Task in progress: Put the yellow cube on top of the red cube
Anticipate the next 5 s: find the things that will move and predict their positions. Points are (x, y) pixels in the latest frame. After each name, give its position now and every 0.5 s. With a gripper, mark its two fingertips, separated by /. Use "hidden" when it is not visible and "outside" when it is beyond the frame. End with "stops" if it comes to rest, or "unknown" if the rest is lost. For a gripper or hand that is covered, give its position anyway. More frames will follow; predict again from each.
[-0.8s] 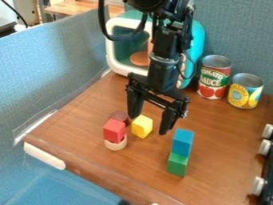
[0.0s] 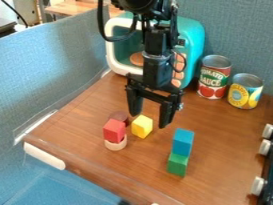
yellow cube: (142, 126) (142, 126) (142, 126) (142, 126) (142, 126) (143, 127) (145, 123) (139, 123) (126, 128) (116, 129) (115, 117)
black robot gripper: (134, 115)/(163, 127) (136, 108)/(163, 121) (129, 110)/(155, 122) (123, 114)/(147, 126) (128, 117)/(151, 127) (133, 123)/(152, 132) (136, 121)/(153, 129) (129, 123)/(147, 130) (117, 128)/(136, 135) (106, 130)/(126, 137) (105, 118)/(124, 125)

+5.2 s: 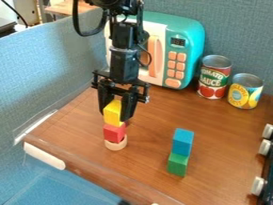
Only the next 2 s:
yellow cube: (114, 113) (110, 114) (110, 114) (112, 117) (113, 119)
black robot gripper: (105, 113)/(124, 121) (99, 114)/(118, 122) (100, 114)/(119, 122) (102, 117)/(120, 124) (103, 119)/(121, 126)

